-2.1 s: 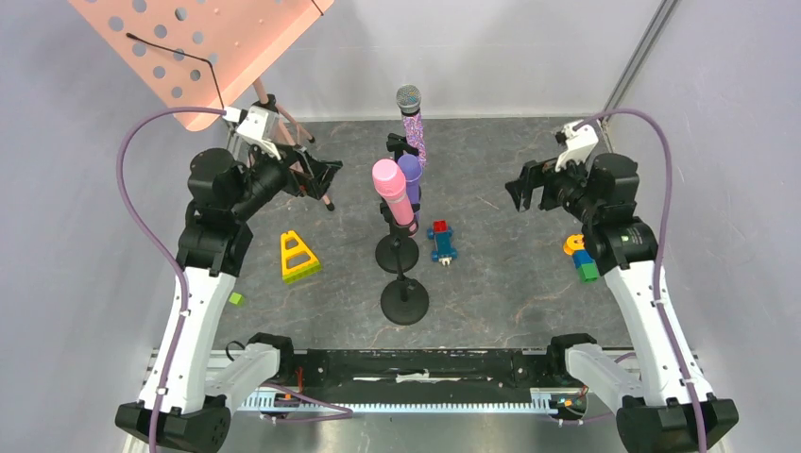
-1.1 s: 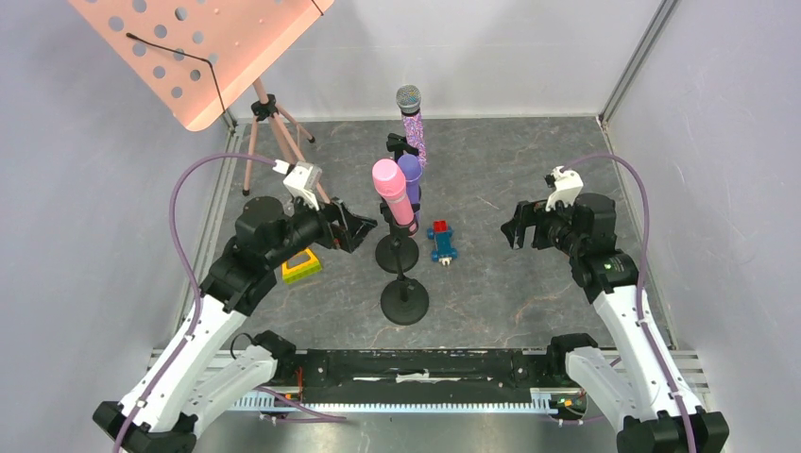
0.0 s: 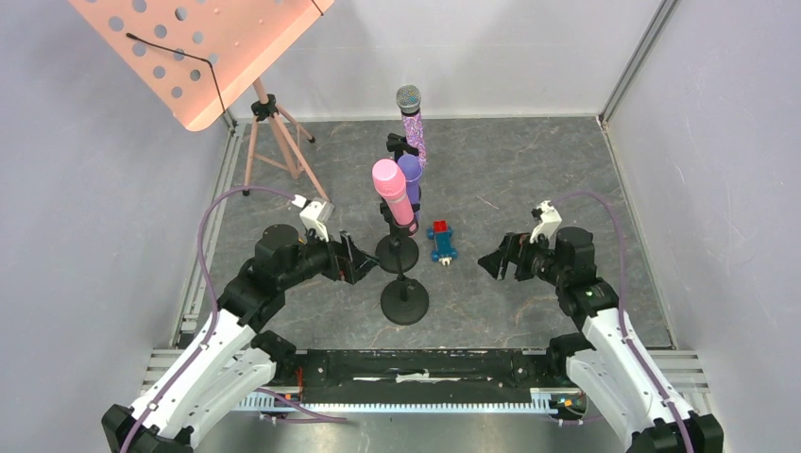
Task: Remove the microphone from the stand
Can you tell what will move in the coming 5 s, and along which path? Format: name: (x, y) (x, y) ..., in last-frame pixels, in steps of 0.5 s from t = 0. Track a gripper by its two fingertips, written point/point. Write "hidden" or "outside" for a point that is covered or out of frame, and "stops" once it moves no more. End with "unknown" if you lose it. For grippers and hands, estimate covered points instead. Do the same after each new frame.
pink microphone: (394, 194) (394, 194) (394, 194) (393, 192) (387, 180) (385, 172) (406, 186) (415, 192) stops
robot's left gripper: (354, 250)/(378, 259) (370, 270)/(388, 282) (379, 260)/(397, 273) (388, 255)/(404, 268) (402, 253)/(411, 262) (408, 257)/(410, 260) (421, 259)/(424, 262) (418, 255)/(423, 260) (411, 253)/(425, 266) (419, 255)/(426, 261) (420, 256)/(424, 260)
robot's right gripper: (479, 261)/(504, 256) (447, 287)/(466, 280) (437, 290)/(454, 288) (439, 285)/(456, 285) (439, 283)/(455, 284) (438, 282)/(453, 284) (441, 276)/(453, 278) (436, 275)/(444, 278) (429, 277)/(434, 281) (425, 277)/(428, 281) (423, 281)/(425, 282)

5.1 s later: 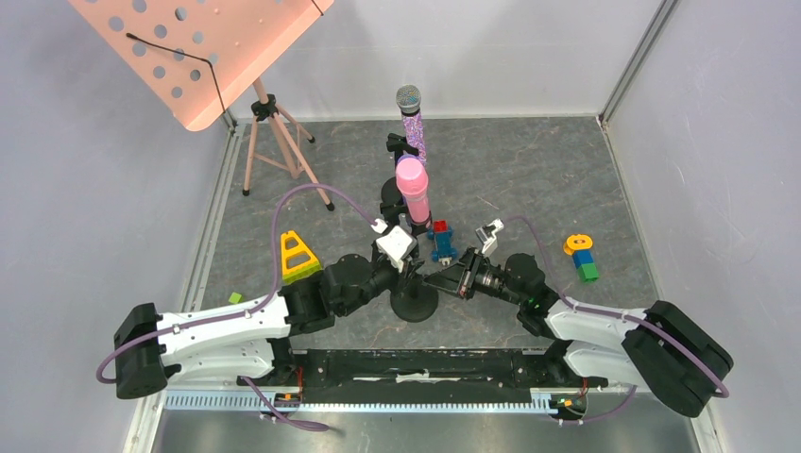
black round-base microphone stand: (414, 273) (414, 273) (413, 274) (412, 274) (412, 274) (413, 274) (414, 275) (416, 279) (419, 283) stops
robot's left gripper: (420, 256)/(424, 259) (421, 256)/(424, 259) (418, 257)/(424, 262) (418, 258)/(421, 260) (421, 260)/(424, 262) (422, 260)/(424, 263) (422, 261)/(424, 264) (425, 265)/(427, 267) (430, 271)/(432, 274) (433, 275)/(435, 278) (430, 269)/(432, 272)
robot's right gripper: (423, 280)/(424, 282) (424, 281)/(425, 282) (423, 282)/(424, 282) (421, 281)/(423, 280) (424, 282)/(426, 280) (424, 283)/(425, 281) (424, 283)/(425, 280) (427, 287)/(428, 284) (427, 294)/(435, 269) (444, 283)/(457, 269) (442, 272)/(454, 275)

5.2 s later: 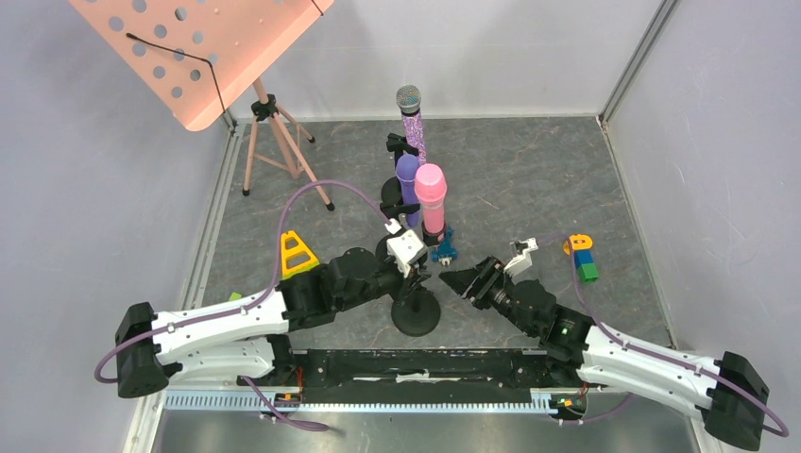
pink microphone: (431, 199) (417, 204) (411, 203) (408, 203) stops
robot's left gripper: (427, 268)/(429, 271) (420, 269)/(422, 272) (416, 267)/(418, 270) stops
robot's right gripper: (441, 274)/(451, 280) (424, 286)/(428, 295) (422, 289)/(424, 296) (420, 291)/(421, 296) (419, 290)/(420, 297) (420, 289)/(421, 293) (422, 286)/(424, 292) (419, 286)/(421, 291) (419, 288)/(420, 293) (419, 288)/(419, 290) (415, 283)/(416, 283)

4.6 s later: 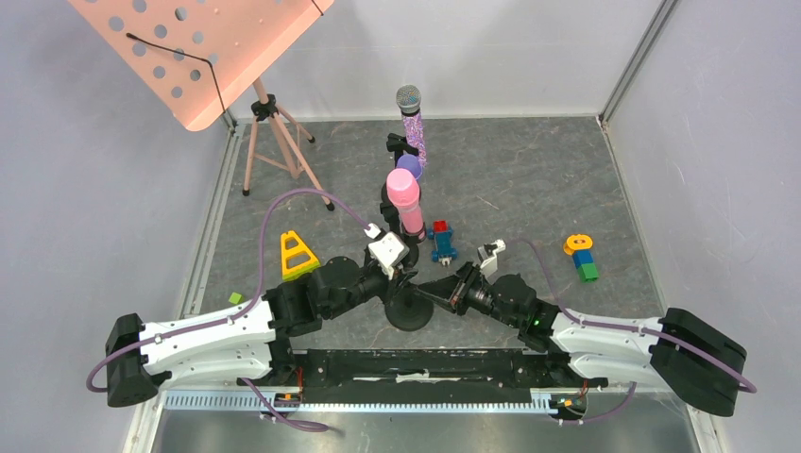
robot's right gripper: (418, 288)/(419, 289) (415, 283)/(417, 282) (415, 284)/(416, 281) (416, 284)/(417, 281) (418, 286)/(418, 283) (427, 293)/(433, 270) (426, 270)/(443, 266) (446, 265)/(457, 274) (444, 267)/(455, 279) (435, 275)/(445, 287) (421, 278)/(426, 289)

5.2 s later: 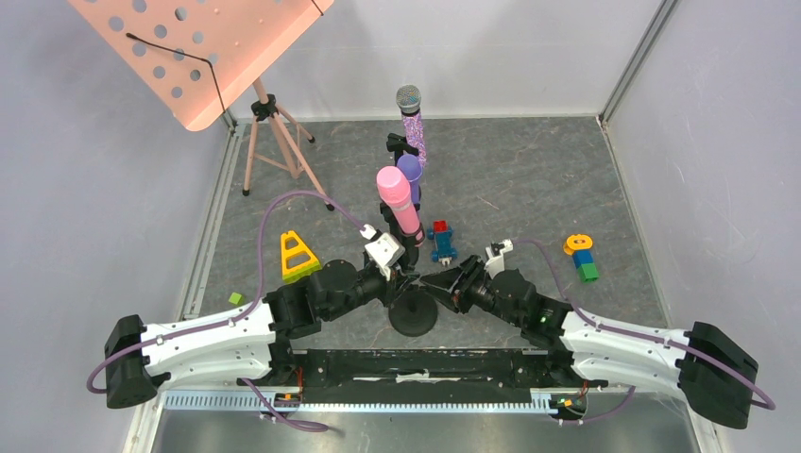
robot's right gripper: (421, 279)/(424, 287) (420, 285)/(421, 287) (419, 282)/(421, 283) (418, 284)/(420, 282) (428, 279)/(437, 269) (426, 290)/(434, 284) (422, 289)/(428, 282) (417, 295)/(422, 288) (418, 296)/(421, 292) (417, 294)/(417, 294) (417, 288)/(417, 287)

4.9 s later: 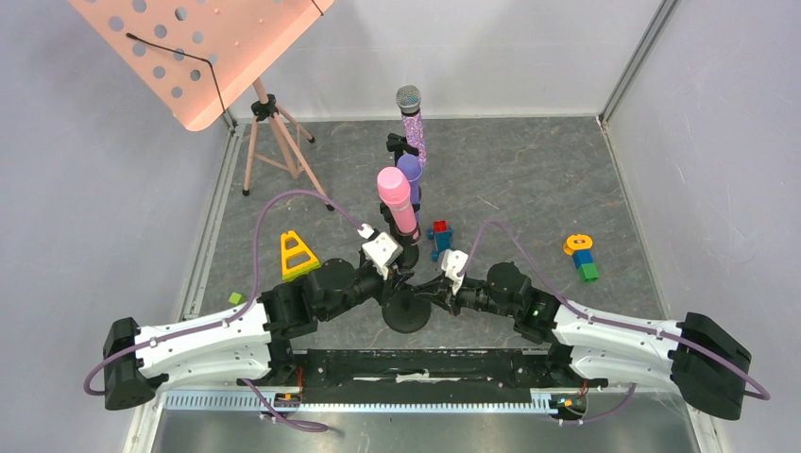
pink microphone: (398, 200) (398, 201) (398, 201) (396, 202) (394, 203) (394, 205) (400, 213) (407, 226) (403, 241) (405, 244) (416, 240)
robot's left gripper: (410, 268)/(413, 271) (411, 268)/(414, 270) (412, 268)/(414, 271) (412, 268)/(415, 271) (413, 269)/(416, 273) (412, 269)/(419, 277) (408, 263)/(420, 279) (407, 256)/(415, 267) (404, 265)/(412, 275) (403, 275)/(412, 287) (411, 272)/(420, 283)
robot's right gripper: (417, 289)/(417, 289) (418, 286)/(418, 286) (428, 299)/(432, 283) (433, 245)/(448, 224) (405, 238)/(421, 214) (401, 239)/(418, 213) (399, 236)/(417, 210) (400, 244)/(416, 217) (401, 259)/(413, 239) (406, 267)/(420, 246) (400, 263)/(416, 241)

